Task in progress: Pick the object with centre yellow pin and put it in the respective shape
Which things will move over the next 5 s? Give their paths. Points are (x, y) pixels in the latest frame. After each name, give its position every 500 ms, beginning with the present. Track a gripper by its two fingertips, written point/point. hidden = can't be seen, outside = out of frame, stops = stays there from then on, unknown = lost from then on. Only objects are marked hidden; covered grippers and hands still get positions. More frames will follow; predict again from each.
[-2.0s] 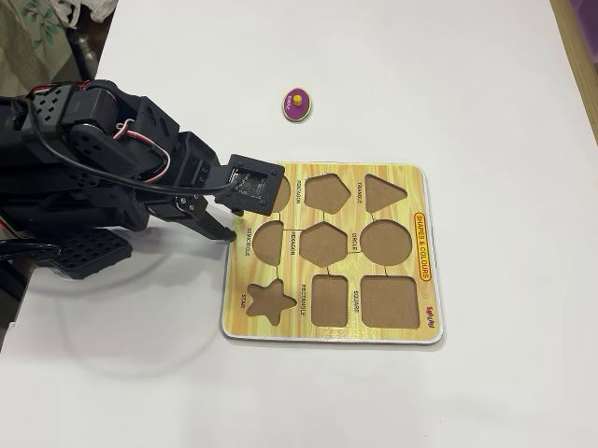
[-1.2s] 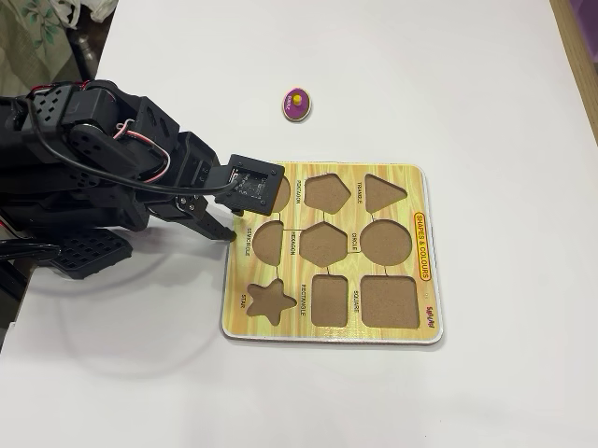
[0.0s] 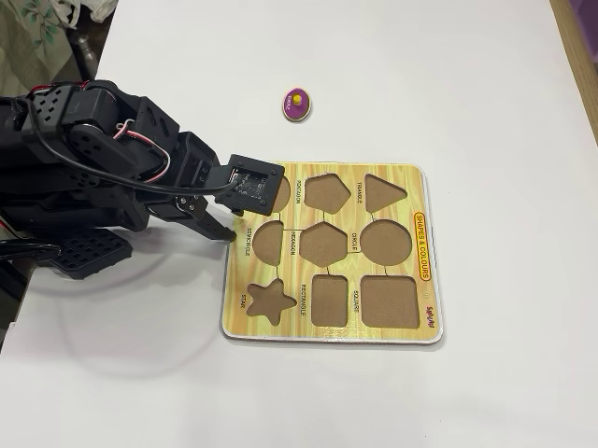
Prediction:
gripper: (239, 222)/(233, 240) (239, 222)/(233, 240) (239, 222)/(233, 240) (240, 222)/(233, 240) (229, 212)/(221, 230) (282, 192)/(275, 211) (297, 164)/(290, 181) (297, 115)/(295, 131) (292, 81)/(292, 96) (305, 66)/(306, 81) (299, 79)/(300, 93)

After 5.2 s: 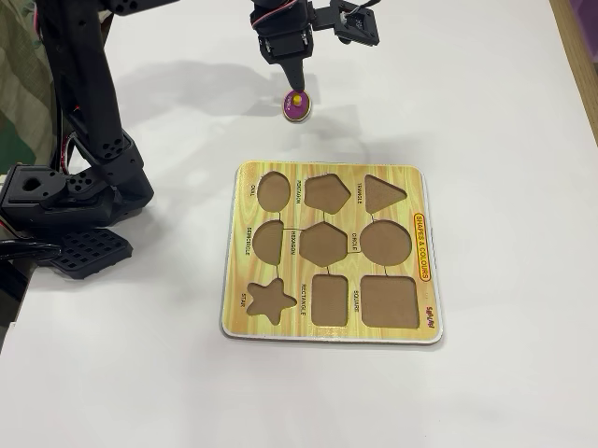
gripper: (299, 79)/(300, 93) (294, 90)/(294, 104) (295, 96)/(295, 110) (292, 103)/(292, 117) (286, 98)/(287, 112) (296, 90)/(297, 104) (296, 90)/(297, 104) (297, 91)/(298, 105) (300, 90)/(301, 104) (298, 97)/(299, 111) (299, 100)/(300, 115)

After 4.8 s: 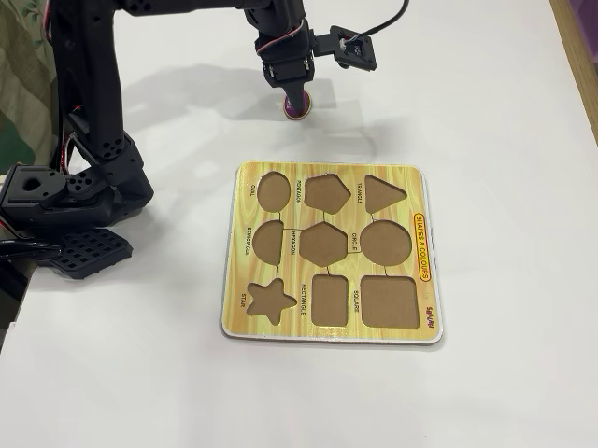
purple oval piece with yellow pin: (297, 104) (297, 104) (297, 104) (297, 104) (298, 105) (306, 119) (308, 131) (305, 143) (305, 143) (306, 143) (311, 143)
gripper: (299, 100)/(300, 115) (299, 100)/(300, 115) (297, 104)/(298, 117) (296, 104)/(297, 110) (297, 104)/(298, 110) (306, 118)/(307, 124) (308, 127)/(308, 134) (308, 127)/(308, 135) (307, 128)/(307, 135) (301, 137)/(301, 144) (300, 136)/(300, 143)

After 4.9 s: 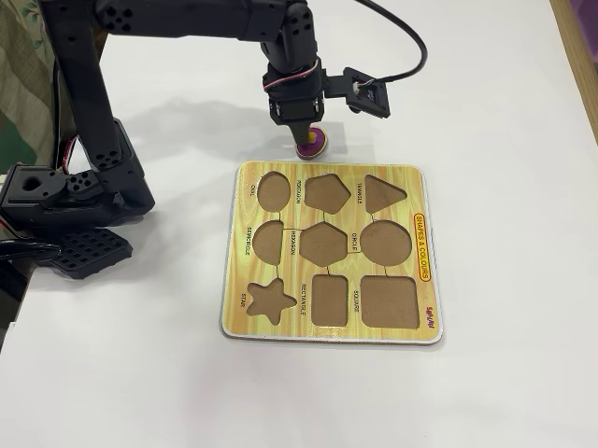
gripper: (302, 138)/(302, 145) (298, 134)/(299, 140) (306, 129)/(306, 136) (310, 135)/(310, 142) (310, 135)/(310, 142) (309, 139)/(309, 146) (309, 139)/(309, 146) (309, 139)/(309, 141) (318, 135)/(318, 144) (314, 134)/(315, 144) (313, 135)/(314, 144)

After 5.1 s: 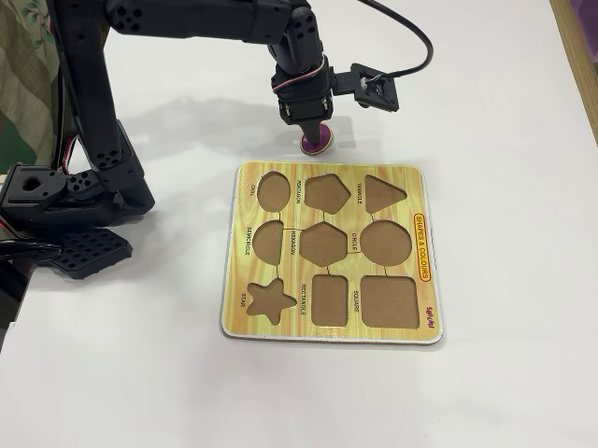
purple oval piece with yellow pin: (317, 139) (321, 138) (323, 137) (323, 137) (323, 137) (323, 136) (323, 135) (323, 135) (323, 134) (321, 129) (313, 122)
gripper: (313, 135)/(313, 143) (313, 135)/(313, 139) (318, 126)/(319, 134) (318, 127)/(318, 135) (316, 130)/(316, 138) (316, 130)/(316, 138) (325, 126)/(326, 134) (321, 133)/(322, 141) (321, 133)/(321, 139) (325, 126)/(326, 131) (313, 122)/(314, 128)

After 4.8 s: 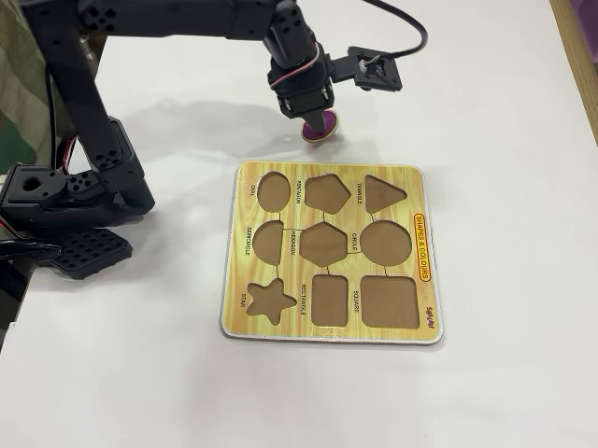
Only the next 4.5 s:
purple oval piece with yellow pin: (320, 125) (306, 119) (271, 142) (254, 164) (265, 178) (272, 184) (271, 189) stops
gripper: (319, 124)/(320, 129) (306, 118)/(308, 123) (264, 146)/(267, 151) (260, 159)/(263, 164) (267, 178)/(271, 183) (278, 181)/(282, 186) (273, 186)/(277, 190) stops

